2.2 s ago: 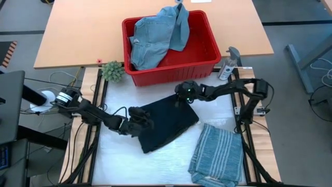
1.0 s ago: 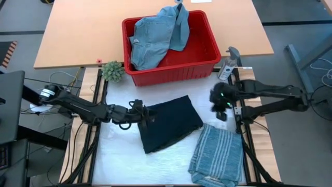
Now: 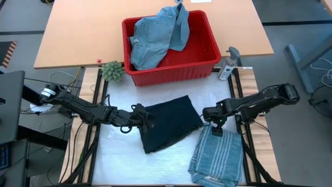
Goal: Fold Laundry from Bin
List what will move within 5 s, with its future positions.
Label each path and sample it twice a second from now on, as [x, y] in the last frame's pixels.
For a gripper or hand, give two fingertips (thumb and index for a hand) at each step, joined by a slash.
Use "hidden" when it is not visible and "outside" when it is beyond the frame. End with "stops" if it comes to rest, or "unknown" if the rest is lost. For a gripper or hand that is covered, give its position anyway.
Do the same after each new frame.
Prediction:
dark navy folded garment: [169, 123] [169, 123] [169, 123] [169, 123] [169, 123] [169, 123] [169, 123] [170, 122] [176, 116] [185, 109] [190, 106]
blue striped folded garment: [217, 156] [217, 156] [217, 156] [211, 156] [196, 154] [173, 149] [154, 137] [158, 117] [172, 116] [182, 111] [187, 111]
robot's left gripper: [158, 117]/[159, 123] [157, 117]/[159, 123] [157, 116]/[159, 122] [156, 115]/[158, 120] [155, 113]/[158, 119] [153, 111]/[156, 116] [131, 98]/[134, 102] [121, 89]/[124, 92] [122, 89]/[125, 92] [123, 90]/[126, 93] [125, 91]/[128, 94]
robot's right gripper: [214, 132]/[215, 123] [219, 137]/[221, 128] [220, 135]/[221, 132] [209, 134]/[209, 134] [199, 135]/[199, 134] [176, 136]/[176, 135] [150, 119]/[150, 118] [166, 96]/[166, 96] [186, 93]/[187, 93] [197, 94]/[198, 94] [207, 99]/[211, 96]

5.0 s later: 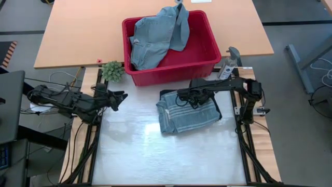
dark navy folded garment: [190, 106] [190, 106] [190, 106] [190, 108] [188, 110] [188, 110] [191, 115] [200, 128] [201, 128] [205, 133] [219, 147]
blue striped folded garment: [187, 111] [187, 111] [187, 111] [187, 110] [185, 113] [185, 113] [191, 119] [205, 133] [206, 133] [210, 138] [226, 151]
robot's right gripper: [207, 99]/[211, 96] [197, 92]/[203, 88] [185, 91]/[185, 91] [183, 102]/[183, 102] [179, 93]/[179, 93] [163, 94]/[163, 94] [173, 116]/[173, 116] [178, 136]/[178, 136] [181, 98]/[181, 98] [192, 122]/[192, 122] [193, 136]/[193, 136]

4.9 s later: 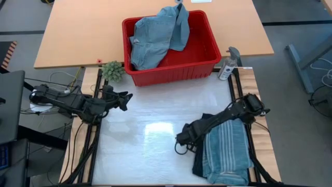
hand on the left: outside outside outside [123, 172]/[112, 162] [130, 141]/[118, 133] [126, 135]/[120, 128] [124, 138]/[120, 131] [128, 153]/[123, 146] [134, 167]/[130, 162] [143, 173]/[139, 166] [147, 181]/[144, 175]
hand on the right: outside outside outside [220, 181]/[231, 168] [211, 183]/[223, 167] [206, 181]/[219, 163] [207, 180]/[219, 162] [209, 166]/[218, 151] [192, 169]/[197, 156] [189, 166]/[192, 154] [185, 166]/[187, 155]
robot's left gripper: [128, 92]/[133, 94] [137, 92]/[139, 96] [139, 60]/[142, 64] [138, 16]/[145, 22] [137, 17]/[144, 22] [138, 28]/[143, 32] [140, 24]/[140, 24] [146, 14]/[146, 14] [158, 32]/[158, 32] [160, 43]/[160, 43] [163, 51]/[163, 51]
robot's right gripper: [199, 137]/[199, 137] [188, 115]/[188, 115] [182, 62]/[183, 60] [187, 34]/[193, 26] [187, 40]/[193, 33] [184, 40]/[190, 34] [184, 40]/[190, 33] [180, 34]/[185, 25] [168, 44]/[169, 33] [166, 45]/[167, 35] [166, 49]/[165, 39]

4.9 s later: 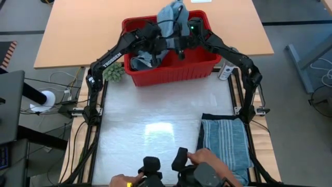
light blue jeans: [162, 37] [163, 36] [164, 37] [165, 37] [165, 37] [165, 37] [165, 37] [166, 37] [165, 35] [163, 28] [165, 22]
hand on the left: [146, 180]/[143, 173] [151, 185]/[148, 179] [142, 183]/[136, 175] [137, 182]/[129, 174] outside outside outside outside outside [108, 172]/[102, 166] [96, 181]/[90, 177]
hand on the right: [186, 166]/[188, 154] [184, 166]/[182, 159] [198, 158]/[199, 151] [210, 152]/[212, 145] [211, 150]/[214, 143] [212, 149]/[214, 142] [212, 149]/[214, 142] [212, 149]/[214, 142] [214, 148]/[217, 141] [228, 148]/[233, 141] [235, 165]/[239, 158]
robot's left gripper: [162, 49]/[162, 49] [166, 56]/[166, 56] [162, 41]/[162, 41] [152, 37]/[155, 44] [153, 40]/[157, 48] [149, 50]/[153, 58] [145, 54]/[149, 62] [148, 58]/[152, 66] [146, 55]/[146, 56] [136, 7]/[137, 8] outside
robot's right gripper: [166, 49]/[165, 39] [167, 58]/[164, 50] [171, 43]/[170, 42] [180, 27]/[181, 26] [182, 26]/[182, 25] [182, 26]/[182, 25] [182, 27]/[183, 26] [182, 27]/[183, 26] [180, 22]/[181, 20] outside outside

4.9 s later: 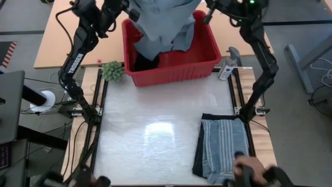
light blue jeans: [163, 22] [170, 22] [169, 68] [167, 79] [165, 91] [165, 95] [163, 99] [163, 101] stops
robot's left gripper: outside outside [140, 52]/[140, 53] [136, 93]/[136, 94] [134, 125]/[134, 125] [137, 133]/[137, 133] [136, 144]/[136, 144] [132, 155]/[133, 161] [141, 138]/[145, 144] [142, 121]/[147, 126] [143, 126]/[145, 128]
robot's right gripper: outside outside [205, 72]/[204, 70] [187, 106]/[186, 105] [187, 126]/[186, 125] [191, 137]/[190, 136] [189, 147]/[187, 145] [192, 155]/[186, 149] [182, 125]/[178, 118] [163, 85]/[163, 83] [159, 75]/[159, 75]

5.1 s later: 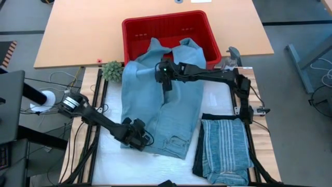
light blue jeans: [162, 102] [164, 100] [164, 98] [164, 98] [163, 102] [160, 111] [157, 119] [157, 119] [157, 119] [159, 119] [161, 119]
red plastic bin: [171, 48] [171, 48] [172, 45] [171, 41] stops
robot's left gripper: [142, 128]/[144, 129] [142, 128]/[143, 128] [143, 129]/[143, 129] [143, 133]/[143, 133] [143, 139]/[143, 139] [136, 160]/[136, 160] [131, 164]/[131, 164] [132, 164]/[132, 164] [132, 164]/[132, 164] [134, 161]/[134, 161] [138, 151]/[138, 151]
robot's right gripper: [159, 73]/[159, 73] [164, 74]/[164, 74] [163, 67]/[163, 67] [168, 58]/[168, 58] [166, 60]/[166, 60] [176, 96]/[176, 96] [188, 88]/[188, 88] [193, 77]/[197, 74] [187, 72]/[194, 69] [195, 74]/[196, 74] [207, 79]/[207, 79]

